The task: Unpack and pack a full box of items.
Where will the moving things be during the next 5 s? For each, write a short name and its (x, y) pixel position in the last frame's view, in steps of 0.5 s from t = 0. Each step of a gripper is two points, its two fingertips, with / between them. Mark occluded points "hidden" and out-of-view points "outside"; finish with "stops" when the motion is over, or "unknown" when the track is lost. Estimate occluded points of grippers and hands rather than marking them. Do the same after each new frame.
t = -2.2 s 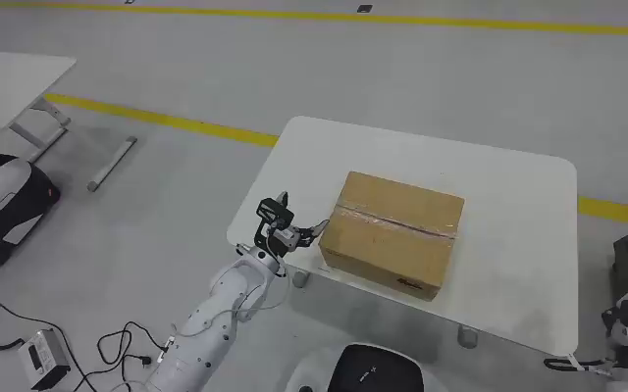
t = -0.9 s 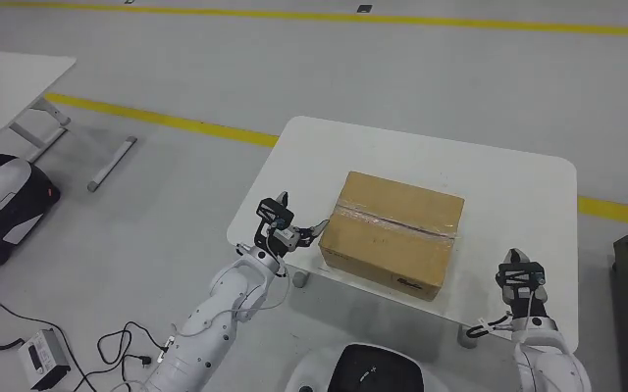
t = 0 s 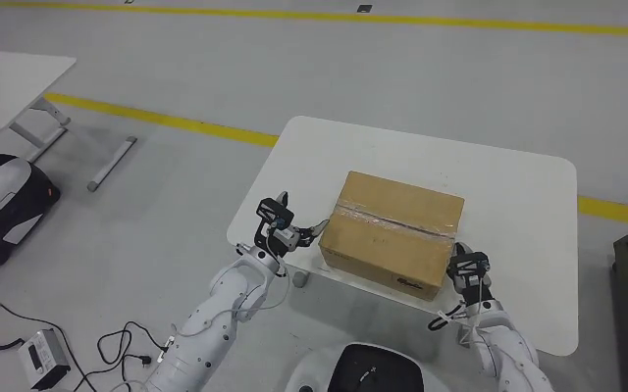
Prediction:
clear packing tape strip: (394, 221) (389, 220) (389, 220) (389, 220) (389, 220) (389, 220) (389, 220) (387, 218) (374, 202) (334, 175) (308, 171)
robot's left gripper: (284, 193)/(331, 224) (284, 193)/(331, 224) (353, 201)/(391, 259) (370, 211)/(406, 272) (408, 208)/(441, 274) (425, 200)/(453, 258) (419, 200)/(438, 244) (430, 222)/(431, 225) (408, 187)/(408, 187) (336, 137)/(336, 137) (283, 127)/(284, 128)
robot's right gripper: (452, 244)/(453, 244) (457, 240)/(458, 240) (506, 250)/(506, 250) (511, 259)/(511, 259) (519, 262)/(520, 262) (528, 270)/(529, 270) (529, 266)/(530, 266) (528, 264)/(528, 264) (513, 254)/(513, 254) (498, 247)/(499, 247) (496, 246)/(497, 246)

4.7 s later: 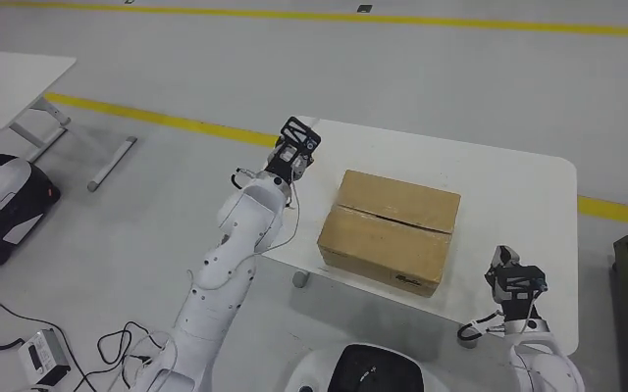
clear packing tape strip: (317, 170) (302, 173) (292, 173) (283, 175) (284, 175) (286, 177) (296, 185) (307, 193) (316, 201) stops
robot's left gripper: (310, 131)/(310, 131) (278, 129)/(278, 130) (229, 125)/(274, 145) (192, 133)/(250, 151) (206, 137)/(262, 156) (201, 140)/(256, 151) (191, 137)/(246, 144) (201, 133)/(258, 150) (321, 167)/(363, 216) (391, 176)/(411, 232) (390, 173)/(401, 223)
robot's right gripper: (495, 245)/(496, 245) (498, 246)/(498, 246) (497, 246)/(497, 246) (503, 244)/(504, 244) (452, 227)/(453, 227) (427, 225)/(428, 225) (430, 225)/(430, 225) (443, 214)/(443, 214) (505, 239)/(506, 239) (533, 255)/(534, 255) (532, 256)/(532, 255)

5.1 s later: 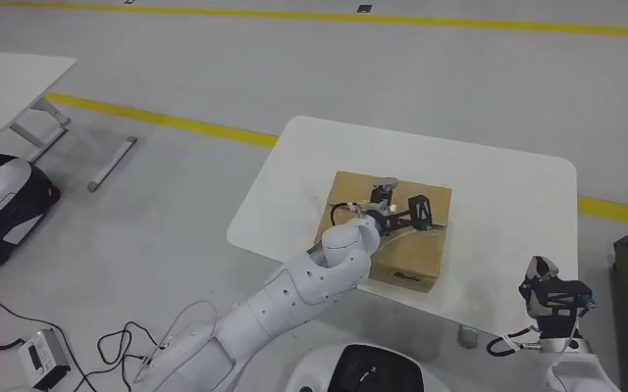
brown cardboard box: (383, 230) (383, 230) (387, 240) (390, 251) (391, 247) (394, 233) stops
robot's left gripper: (389, 175)/(398, 225) (384, 174)/(393, 218) (399, 195)/(400, 195) (407, 201)/(409, 209) (423, 141)/(433, 198) (423, 129)/(433, 182) (428, 130)/(436, 183) (417, 143)/(438, 200) (386, 189)/(413, 250) (386, 192)/(413, 253) (336, 164)/(374, 213)
robot's right gripper: (531, 256)/(532, 256) (528, 256)/(528, 256) (529, 259)/(530, 259) (531, 258)/(532, 258) (533, 261)/(533, 261) (537, 260)/(537, 260) (535, 254)/(536, 254) (533, 247)/(534, 247) (524, 243)/(524, 243) (518, 245)/(518, 245) (473, 262)/(474, 262)

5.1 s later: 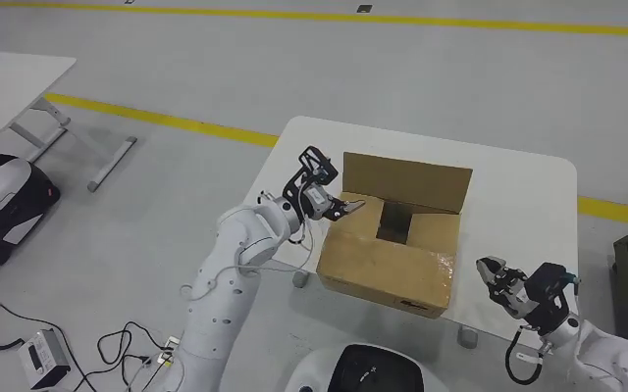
robot's left gripper: (327, 161)/(366, 207) (325, 161)/(365, 207) (325, 161)/(365, 207) (325, 161)/(365, 207) (325, 161)/(365, 207) (325, 161)/(365, 207) (321, 159)/(363, 206) (324, 164)/(364, 211) (325, 165)/(365, 213) (327, 169)/(366, 217) (335, 176)/(370, 227)
robot's right gripper: (474, 261)/(475, 261) (473, 248)/(473, 248) (443, 256)/(458, 242) (432, 268)/(446, 250) (423, 285)/(433, 264) (419, 284)/(420, 282) (430, 269)/(430, 268) (460, 252)/(462, 250) (462, 259)/(487, 243) (459, 233)/(461, 232) (463, 207)/(463, 206)

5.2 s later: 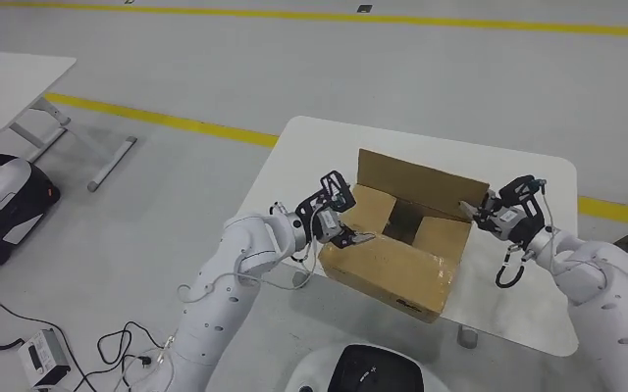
brown cardboard box: (404, 235) (404, 235) (404, 235) (404, 235) (404, 235) (404, 235) (404, 235) (402, 239) (400, 243) stops
robot's left gripper: (346, 186)/(374, 242) (381, 206)/(393, 271) (389, 213)/(401, 278) (413, 223)/(418, 283) (413, 222)/(421, 282) (405, 224)/(418, 277) (407, 236)/(414, 278) (414, 253)/(414, 254) (423, 234)/(426, 262) (411, 235)/(417, 287) (412, 237)/(418, 289)
robot's right gripper: (456, 206)/(474, 194) (470, 243)/(510, 215) (483, 280)/(527, 250) (493, 287)/(540, 259) (489, 290)/(535, 262) (491, 291)/(537, 262) (492, 288)/(537, 261) (489, 285)/(531, 258) (481, 300)/(512, 263) (463, 321)/(496, 279) (464, 353)/(490, 311)

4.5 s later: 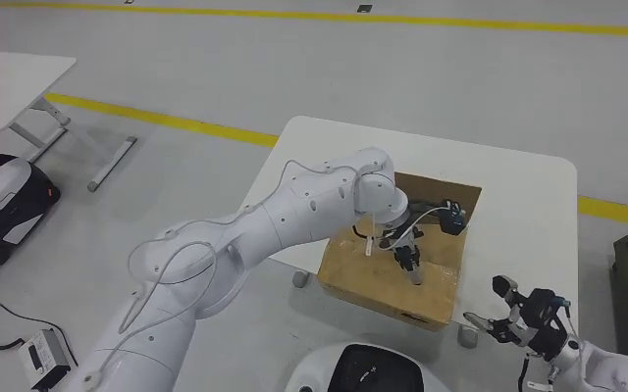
brown cardboard box: (397, 246) (397, 246) (397, 246) (397, 246) (397, 240) (397, 239) (397, 239) (397, 239) (397, 237) (392, 227) (392, 223)
robot's left gripper: (413, 235)/(418, 287) (412, 236)/(417, 288) (412, 235)/(417, 287) (409, 234)/(415, 286) (408, 233)/(416, 283) (411, 239)/(424, 287) (409, 234)/(423, 281) (413, 243)/(426, 288) (420, 258)/(424, 270) (422, 233)/(423, 240) (428, 237)/(428, 239)
robot's right gripper: (463, 320)/(496, 278) (465, 352)/(492, 310) (451, 350)/(451, 350) (437, 339)/(438, 339) (439, 314)/(440, 314) (437, 320)/(437, 320) (438, 320)/(438, 320) (435, 316)/(436, 316) (436, 311)/(436, 311) (468, 305)/(468, 305) (523, 271)/(523, 271)

